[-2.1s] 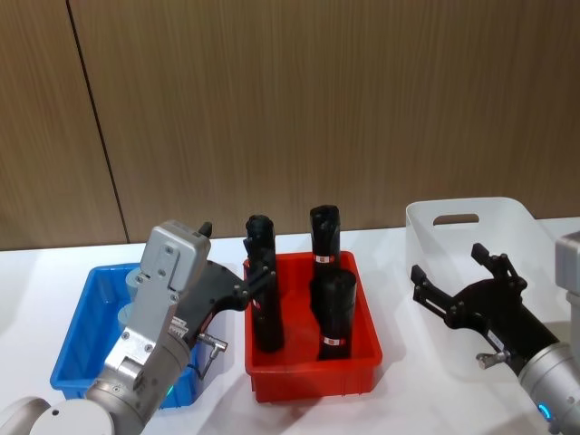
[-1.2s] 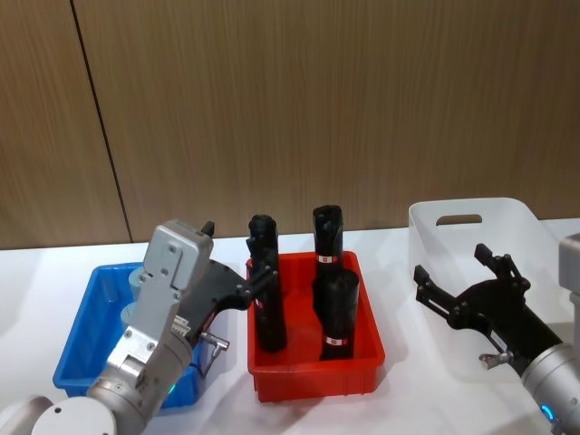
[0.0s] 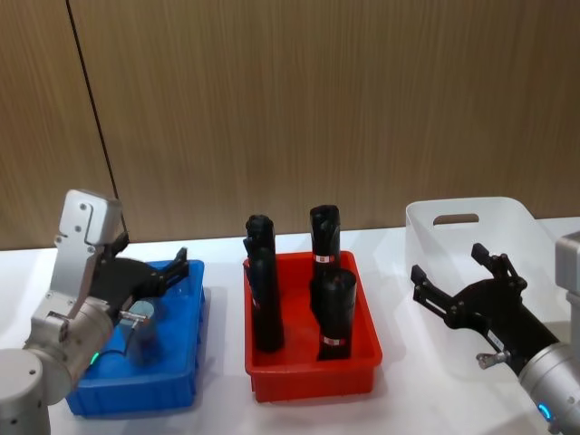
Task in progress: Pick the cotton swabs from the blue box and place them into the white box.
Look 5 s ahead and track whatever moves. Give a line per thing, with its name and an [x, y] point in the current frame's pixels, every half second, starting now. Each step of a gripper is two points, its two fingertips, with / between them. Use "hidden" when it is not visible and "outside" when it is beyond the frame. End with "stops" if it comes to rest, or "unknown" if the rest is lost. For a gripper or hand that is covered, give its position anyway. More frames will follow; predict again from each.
cotton swab jar with blue lid: [140, 333] [140, 333] [140, 333] [140, 333] [140, 333] [140, 333] [140, 333] [141, 332] [142, 328] [143, 308] [159, 287]
robot's left gripper: [125, 245]/[180, 259] [107, 279]/[163, 286] [101, 309]/[157, 313] [89, 325]/[145, 327] [89, 323]/[143, 325] [98, 319]/[150, 322] [104, 321]/[154, 326] [114, 316]/[160, 321] [123, 311]/[155, 315] [124, 291]/[157, 296] [140, 260]/[173, 270]

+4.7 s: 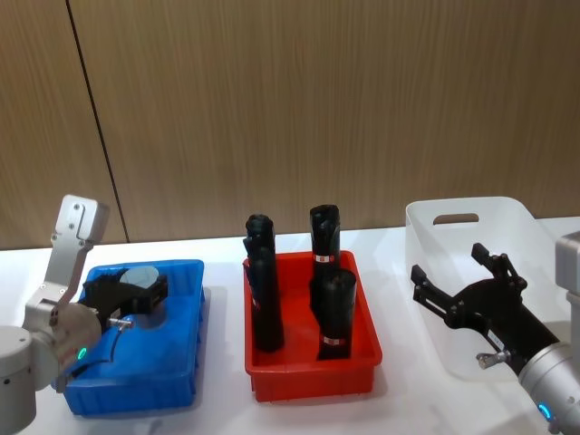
cotton swab jar with blue lid: [144, 297] [168, 281] [194, 271] [223, 278] [249, 286] [275, 295] [282, 301] stops
robot's left gripper: [128, 279]/[161, 285] [151, 251]/[184, 264] [184, 244]/[213, 263] [217, 249]/[240, 273] [249, 254]/[265, 283] [273, 259]/[281, 295] [283, 264]/[287, 303] stops
robot's right gripper: [417, 268]/[475, 247] [417, 268]/[475, 247] [417, 268]/[475, 247] [417, 268]/[475, 247] [417, 268]/[475, 247] [417, 268]/[475, 247] [416, 268]/[474, 246] [406, 271]/[462, 243] [391, 282]/[439, 243] [370, 303]/[407, 254] [337, 328]/[367, 276]

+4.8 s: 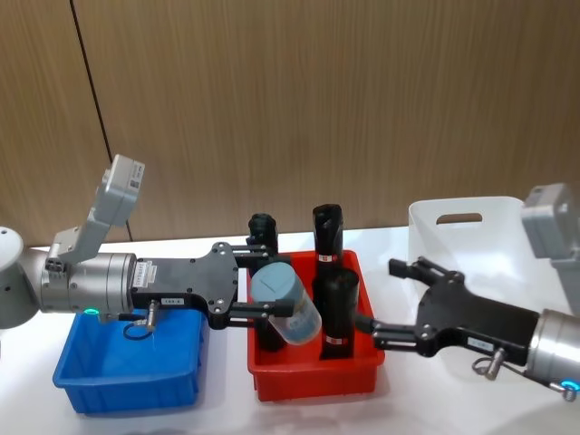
cotton swab jar with blue lid: [285, 304] [284, 304] [283, 304] [283, 304] [283, 304] [285, 304] [285, 302] [293, 297] [349, 272] [404, 247] [456, 226]
robot's right gripper: [353, 316]/[386, 265] [320, 338]/[350, 284] [295, 345]/[324, 292] [281, 341]/[311, 289] [270, 336]/[301, 284] [268, 330]/[292, 289] [268, 328]/[289, 293] [275, 325]/[296, 290] [322, 301]/[345, 271] [389, 265]/[415, 240] [441, 244]/[469, 225]

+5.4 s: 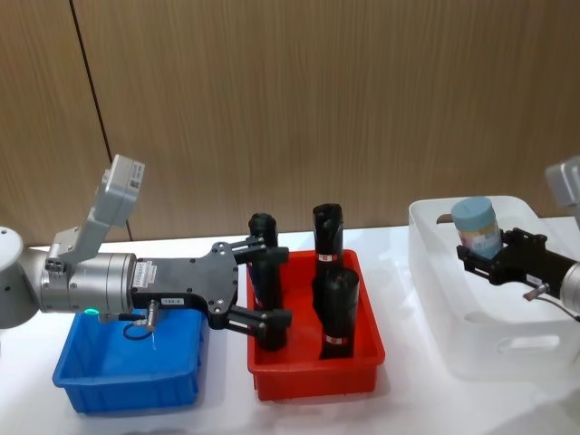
cotton swab jar with blue lid: [478, 230] [504, 330] [507, 329] [507, 330] [507, 331] hidden hidden hidden hidden hidden hidden
robot's left gripper: [284, 258]/[287, 318] [284, 258]/[287, 318] [284, 258]/[287, 318] [287, 253]/[299, 310] [287, 247]/[309, 300] [282, 242]/[312, 291] [273, 238]/[311, 283] [260, 234]/[304, 275] [244, 232]/[294, 268] [224, 231]/[279, 262] [209, 232]/[268, 259]
robot's right gripper: [458, 247]/[487, 230] [454, 257]/[494, 233] [452, 258]/[494, 234] [436, 264]/[481, 239] [421, 268]/[470, 243] [415, 268]/[471, 246] stops

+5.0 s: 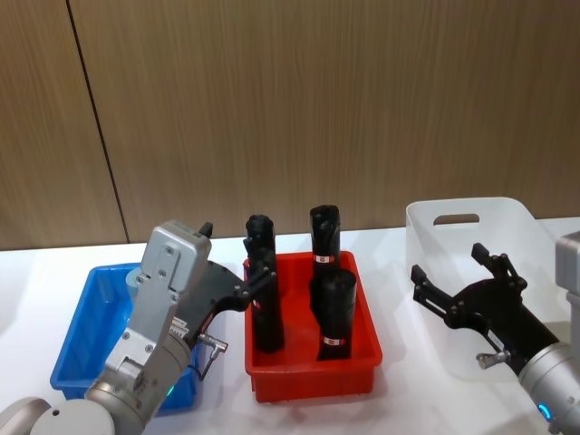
black roll with red label: [337, 314] [337, 314] [337, 314] [337, 314] [337, 314] [337, 314] [337, 314] [337, 314] [332, 312] [343, 285] [376, 243]
robot's right gripper: [417, 268]/[475, 247] [417, 268]/[475, 247] [408, 280]/[463, 257] [385, 297]/[433, 268] [356, 310]/[397, 277] [339, 308]/[378, 277] [323, 306]/[361, 278] [315, 301]/[343, 279] [314, 293]/[335, 278] [320, 266]/[342, 251] [359, 219]/[383, 206]

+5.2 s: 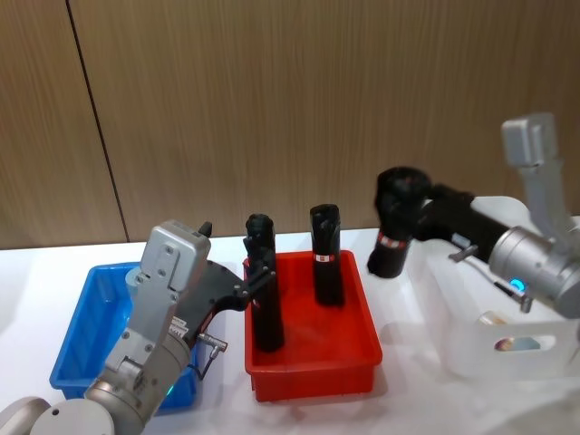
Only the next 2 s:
black roll with red label: [396, 222] [434, 215] [472, 207] [483, 245] [478, 274]
robot's right gripper: [386, 196]/[410, 184] [443, 161]/[470, 150] [466, 174]/[493, 164] [462, 192]/[499, 178] [457, 195]/[505, 177]

